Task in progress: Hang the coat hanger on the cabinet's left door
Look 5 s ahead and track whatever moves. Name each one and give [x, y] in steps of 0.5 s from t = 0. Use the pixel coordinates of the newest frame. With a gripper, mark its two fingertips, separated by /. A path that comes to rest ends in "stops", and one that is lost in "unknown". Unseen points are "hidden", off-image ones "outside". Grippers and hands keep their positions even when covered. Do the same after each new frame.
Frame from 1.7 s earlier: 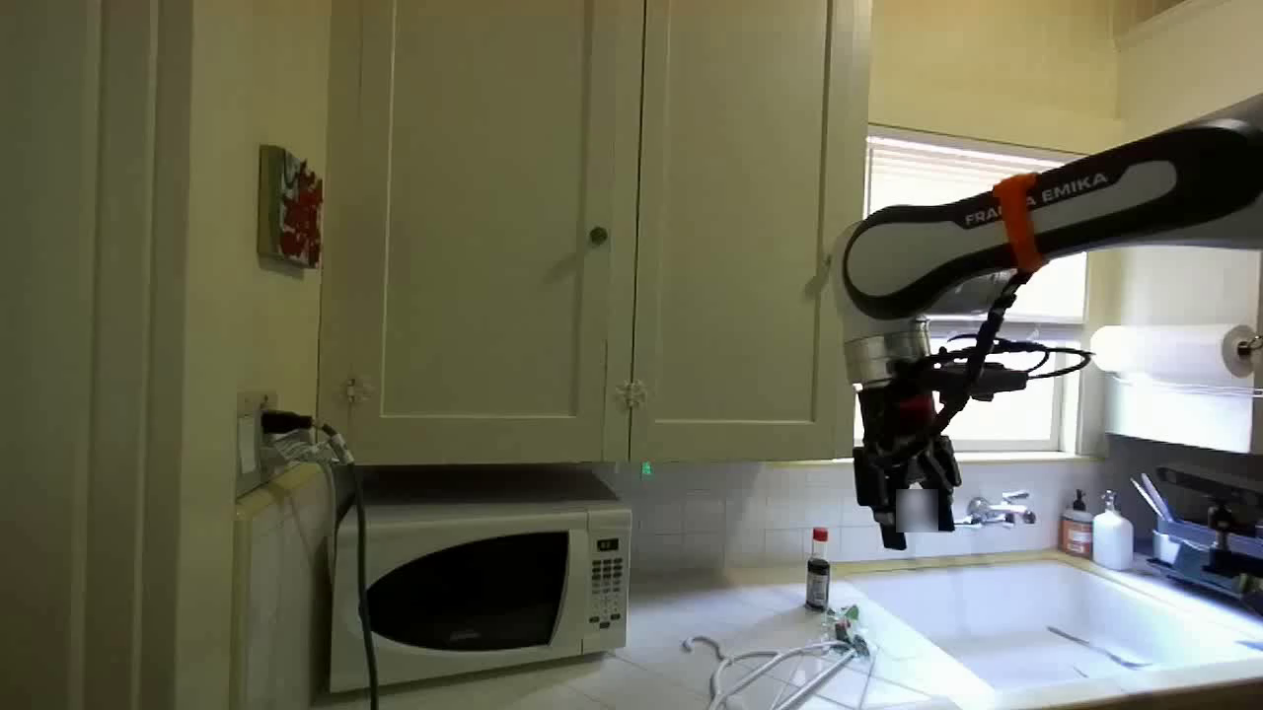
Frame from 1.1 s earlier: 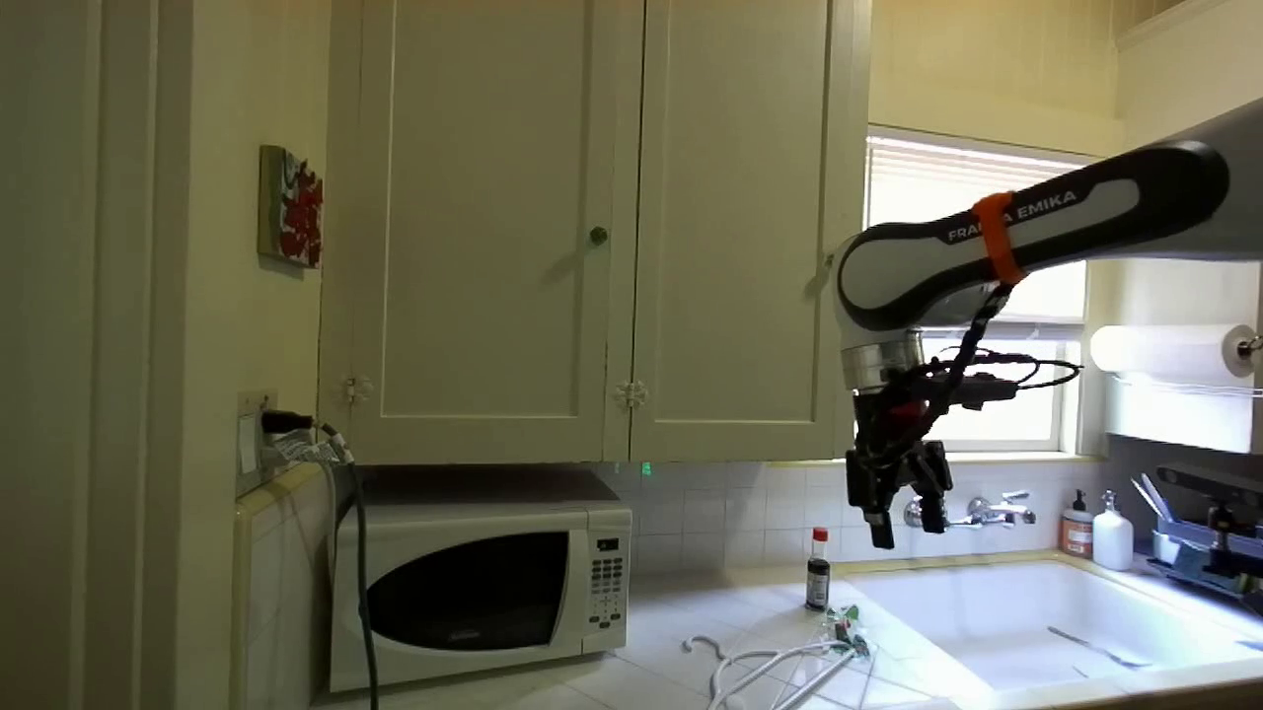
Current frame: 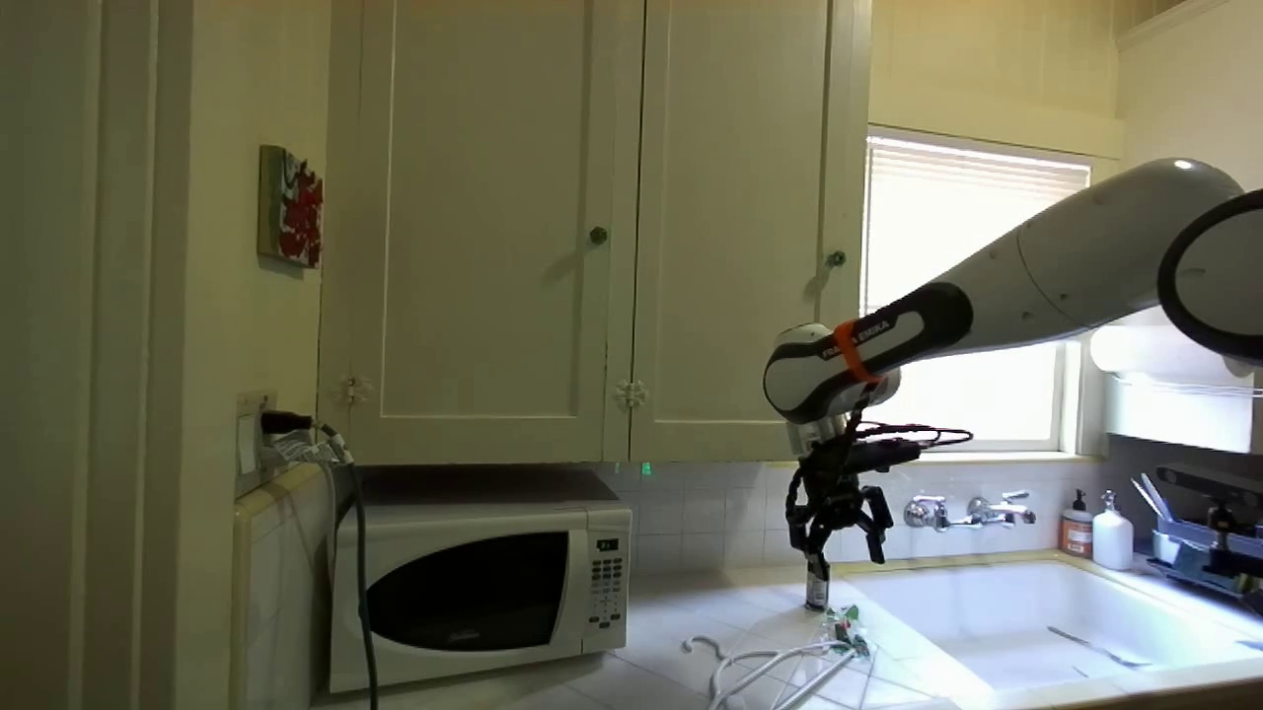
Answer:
gripper: [878, 562]/[828, 579] [880, 581]/[852, 614] [855, 603]/[851, 639] [831, 615]/[832, 647] [801, 599]/[814, 636] [776, 626]/[797, 664] [790, 628]/[809, 662] [789, 622]/[805, 653] [786, 618]/[802, 650] [784, 631]/[796, 658] [787, 646]/[793, 657]

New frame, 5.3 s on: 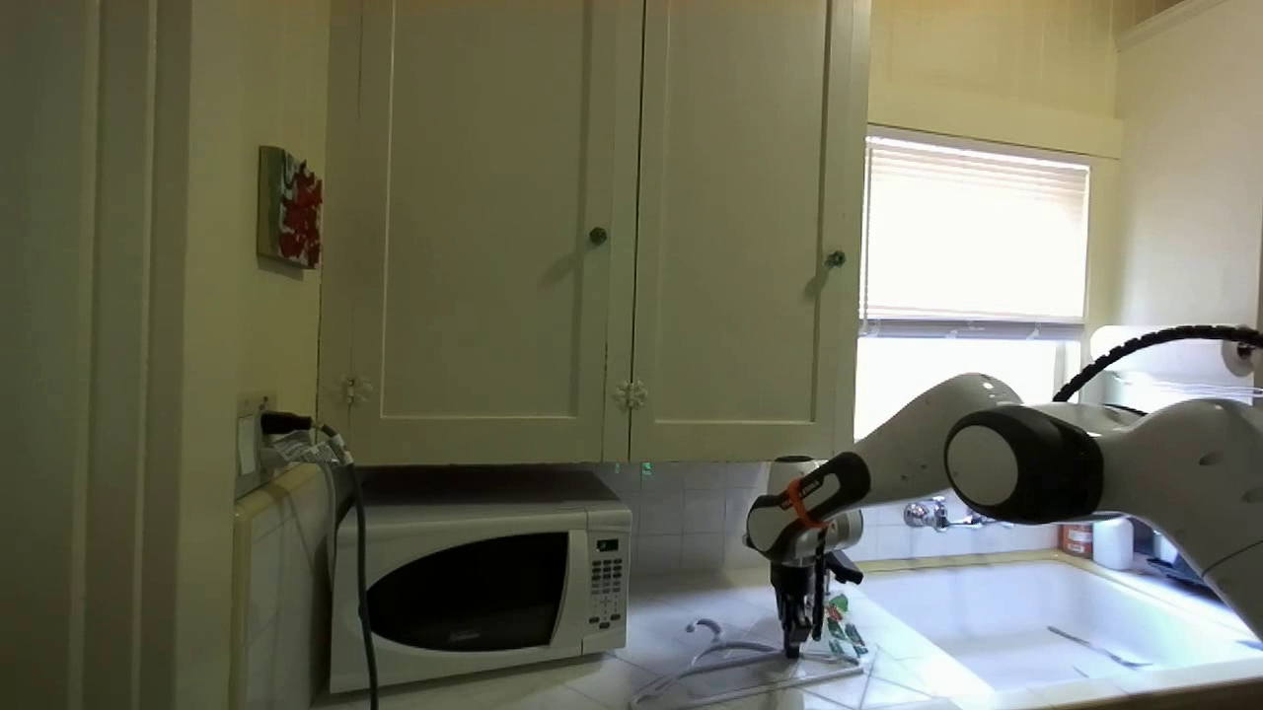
white plastic coat hanger: [742, 667] [746, 672] [745, 667] [753, 667] [742, 646] [723, 603] [744, 595] [790, 605] [802, 573] [787, 535] [772, 512]
gripper: [792, 650]/[794, 655] [798, 656]/[801, 661] [793, 641]/[795, 645] [805, 643]/[807, 649] [817, 634]/[818, 641] [781, 581]/[781, 588] [810, 580]/[810, 589] [863, 595]/[863, 604] [872, 572]/[871, 580] [844, 522]/[842, 530] [846, 523]/[843, 531]

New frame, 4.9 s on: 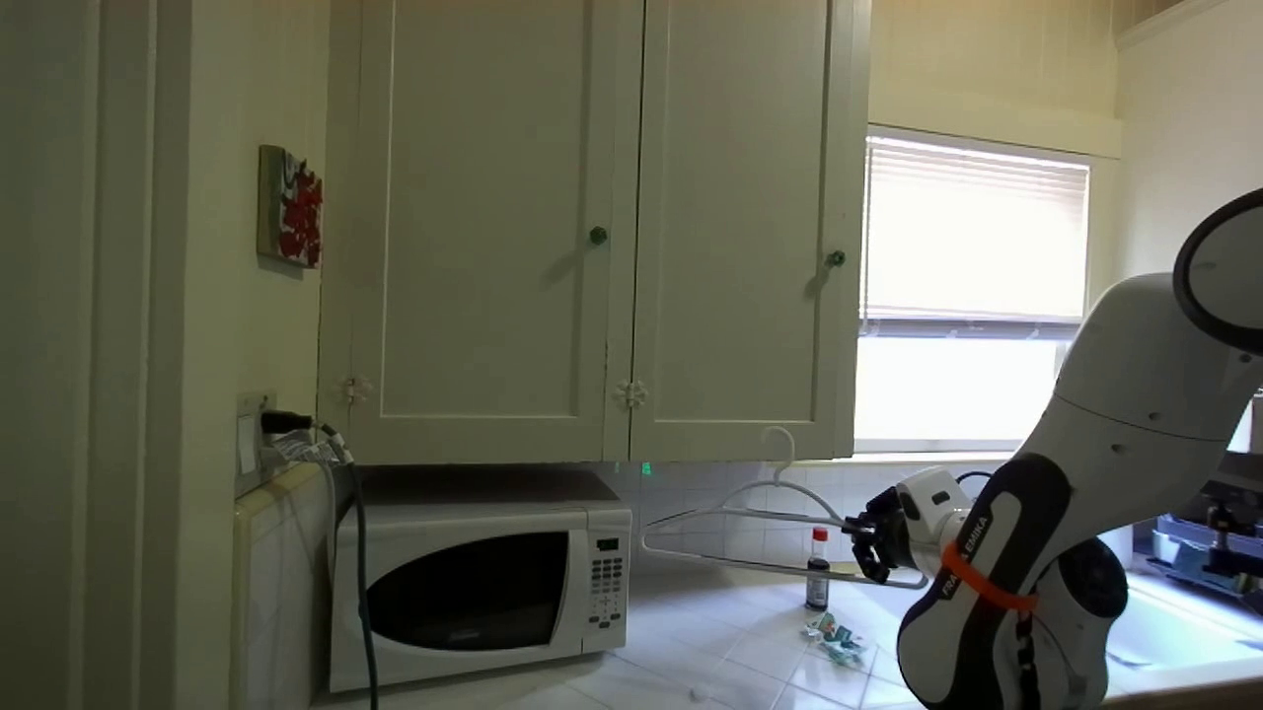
white plastic coat hanger: [782, 523] [747, 481] [704, 411] [672, 337] [658, 314] [637, 305] [608, 302] [590, 296] [590, 305] [590, 314] [588, 318]
gripper: [846, 524]/[844, 532] [822, 489]/[819, 497] [776, 414]/[773, 422] [748, 323]/[744, 331] [733, 317]/[729, 324] [709, 303]/[706, 310] [684, 303]/[681, 310] [658, 296]/[656, 303] [658, 306]/[656, 313] [661, 317]/[659, 324] [670, 334]/[663, 363]

